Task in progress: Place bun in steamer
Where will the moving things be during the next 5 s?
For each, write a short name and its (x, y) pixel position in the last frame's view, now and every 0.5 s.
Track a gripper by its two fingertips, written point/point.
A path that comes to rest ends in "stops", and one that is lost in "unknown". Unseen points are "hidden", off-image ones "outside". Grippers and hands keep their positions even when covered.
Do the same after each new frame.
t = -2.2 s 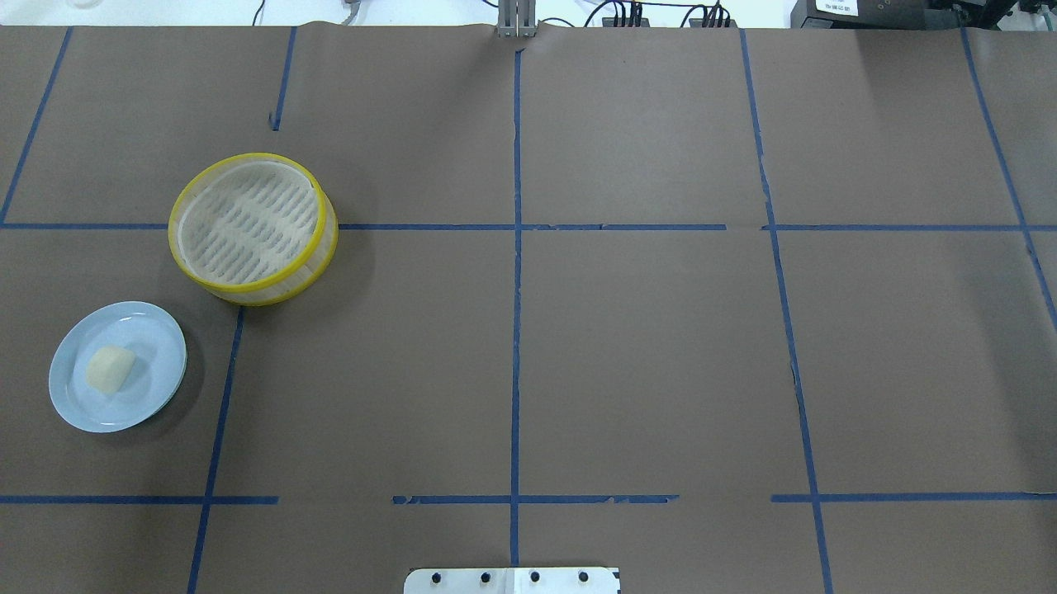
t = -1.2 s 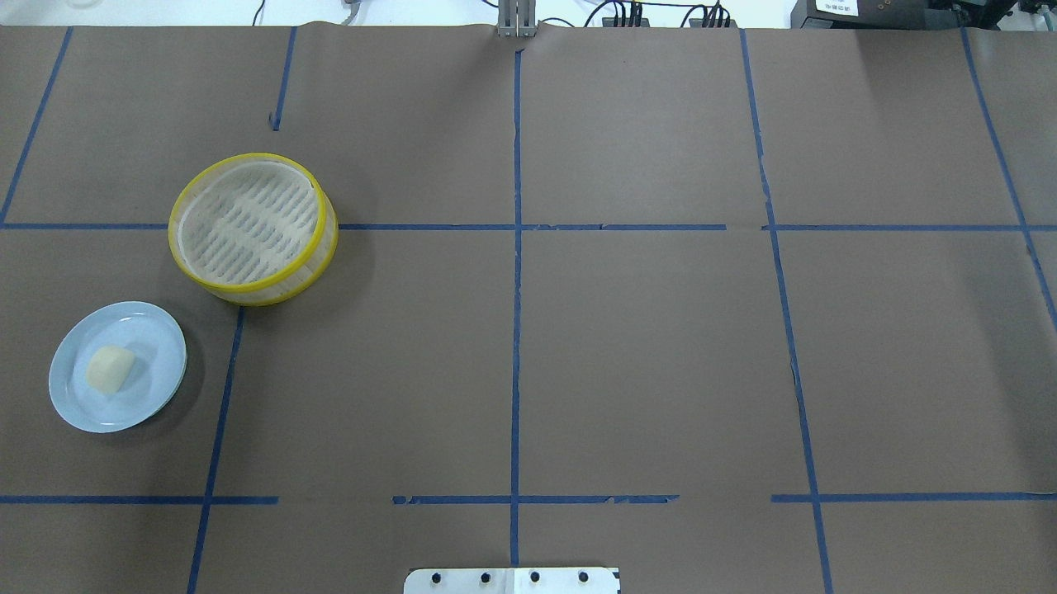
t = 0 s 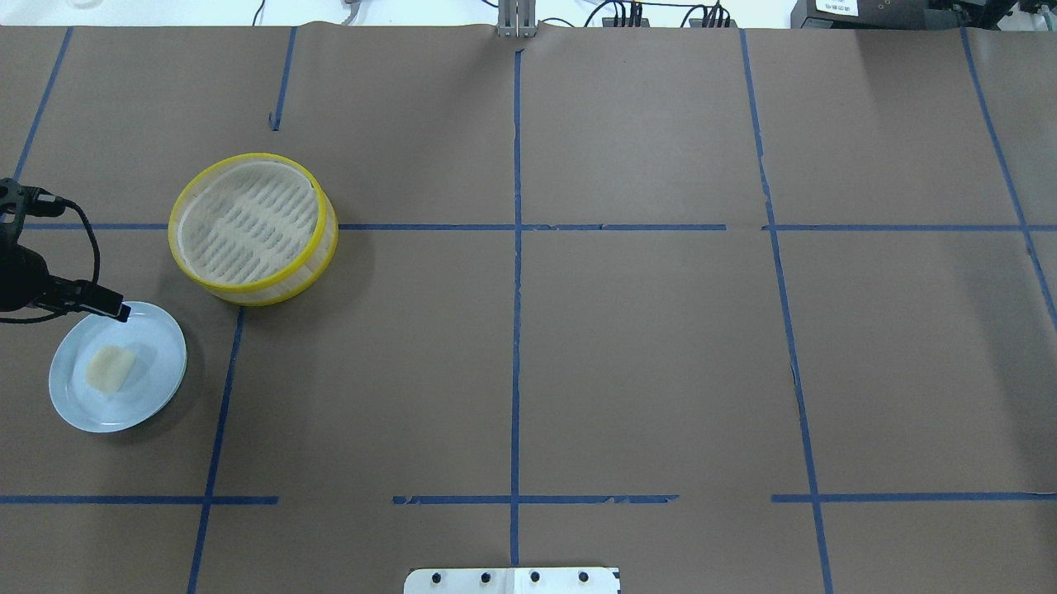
white bun: (111, 368) (111, 368) (111, 368) (111, 368) (111, 368) (116, 370) (124, 358) (146, 302) (184, 228) (215, 216) (241, 217)
robot's left gripper: (70, 309)/(127, 316) (93, 337)/(148, 345) (82, 356)/(136, 365) (87, 362)/(140, 369) (98, 365)/(147, 372) (115, 369)/(142, 373) (122, 365)/(142, 368) (138, 306)/(158, 309) (189, 215)/(209, 215) (226, 205)/(245, 204) (238, 217)/(258, 215)

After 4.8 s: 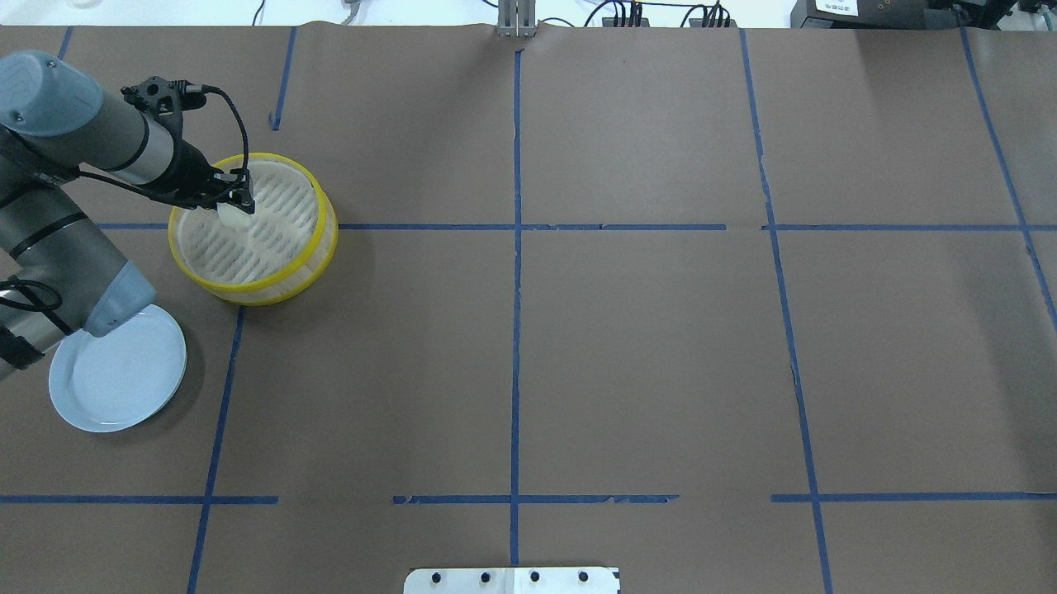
white bun: (236, 208) (247, 226) stops
robot's left gripper: (233, 210)/(253, 209) (246, 227)/(266, 226) (243, 232)/(268, 229) (240, 234)/(270, 231) (200, 212)/(256, 207) outside/(59, 148) outside outside outside outside outside

